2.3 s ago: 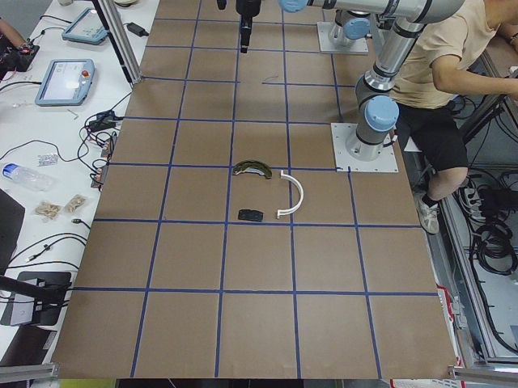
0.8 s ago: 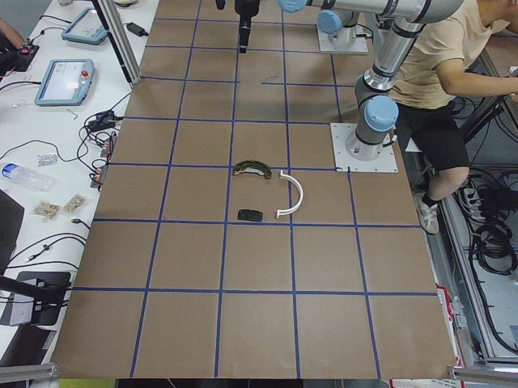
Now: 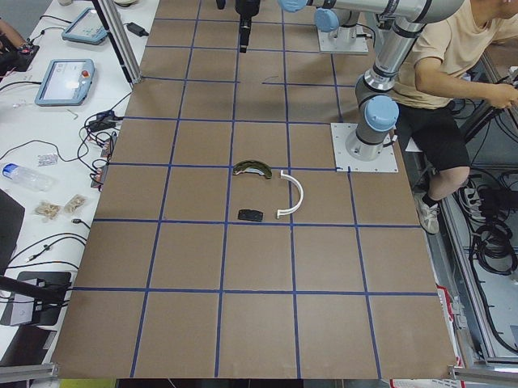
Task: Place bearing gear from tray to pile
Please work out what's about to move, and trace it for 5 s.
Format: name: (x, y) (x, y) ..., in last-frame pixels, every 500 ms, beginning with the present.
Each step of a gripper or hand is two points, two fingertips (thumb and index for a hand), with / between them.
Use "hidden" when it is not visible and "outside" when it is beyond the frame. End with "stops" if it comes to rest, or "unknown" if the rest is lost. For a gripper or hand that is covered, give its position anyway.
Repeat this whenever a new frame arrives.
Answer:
small black bearing gear: hidden hidden hidden hidden hidden hidden hidden (241, 48) (253, 78) (255, 81) (258, 84)
hand on the left: (516, 95)/(516, 105) (507, 97)/(505, 107) (498, 98)/(495, 108) (505, 93)/(501, 102) (506, 93)/(502, 103) (506, 94)/(501, 105) (504, 94)/(498, 105) (502, 93)/(496, 104) outside outside outside
robot's right gripper: outside outside outside outside outside outside (230, 11)/(230, 8) (243, 52)/(243, 49) (254, 82)/(254, 78) (251, 83)/(250, 76) (236, 47)/(234, 36)

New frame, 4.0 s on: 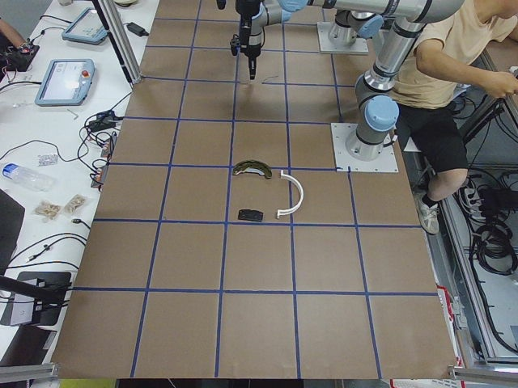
small black bearing gear: (253, 78) (255, 81) (257, 84) (260, 87) (260, 87) (260, 87) (260, 87) (260, 87) (260, 87) (255, 92) (247, 102)
robot's left gripper: (243, 54)/(244, 37) (243, 53)/(244, 37) (243, 53)/(244, 37) (241, 61)/(241, 44) (239, 75)/(237, 60) (251, 87)/(248, 73) (260, 95)/(256, 82) (263, 96)/(259, 83) (261, 95)/(259, 86) (258, 91)/(258, 87) (244, 92)/(244, 88)
robot's right gripper: (253, 80)/(253, 77) (252, 84)/(252, 78) (237, 52)/(235, 41) (233, 8)/outside outside outside outside outside stops

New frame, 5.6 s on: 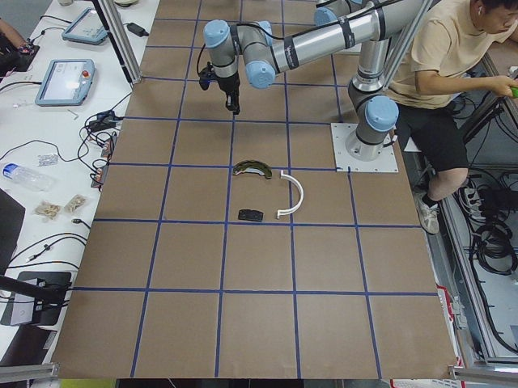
small black bearing gear: (236, 112) (238, 137) (239, 161) (241, 181) (244, 188) stops
small black bearing gear: hidden hidden hidden (240, 62) (244, 80) hidden hidden hidden hidden hidden (246, 98)
hand on the left: (516, 84)/(513, 95) outside outside outside outside outside outside (469, 97)/(464, 107) (460, 98)/(454, 109) (451, 99)/(443, 110) (447, 101)/(438, 111)
hand on the right: outside outside outside outside outside outside outside (456, 79)/(459, 83) (451, 91)/(452, 95) (446, 103)/(445, 108) (442, 111)/(440, 117)
robot's left gripper: (237, 114)/(238, 110) (238, 143)/(240, 139) (240, 167)/(241, 162) (241, 184)/(242, 179) (240, 190)/(244, 179) (237, 182)/(243, 164) (239, 147)/(242, 130) (243, 109)/(240, 96) (248, 92)/(244, 80) (249, 93)/(245, 81) (248, 94)/(245, 85)
robot's right gripper: outside outside (233, 29)/(234, 26) (241, 69)/(242, 66) (246, 83)/(247, 80) (235, 69)/(237, 58) (231, 19)/(232, 9) outside stops

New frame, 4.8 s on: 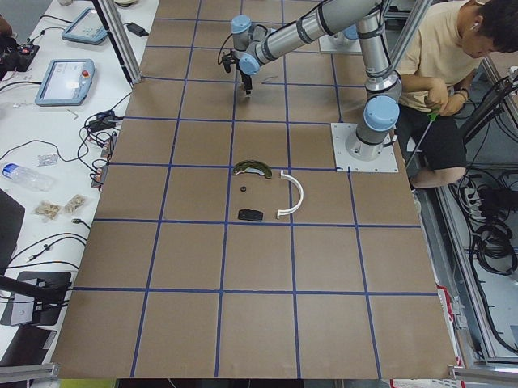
small black bearing gear: (248, 92) (243, 104) (239, 116) (235, 129) (238, 154) (242, 180) (244, 199) stops
hand on the right: (443, 109)/(441, 115) (441, 114)/(439, 120) (440, 118)/(437, 126) (439, 123)/(435, 131) (436, 119)/(432, 127) (433, 116)/(430, 123) stops
robot's left gripper: (249, 94)/(245, 83) (246, 91)/(245, 87) (239, 93)/(239, 90) (236, 130)/(236, 125) (240, 174)/(242, 169) (240, 192)/(242, 187) (239, 198)/(243, 186) (230, 151)/(235, 132) (233, 69)/(236, 52) (244, 52)/(248, 36) (243, 55)/(248, 40)

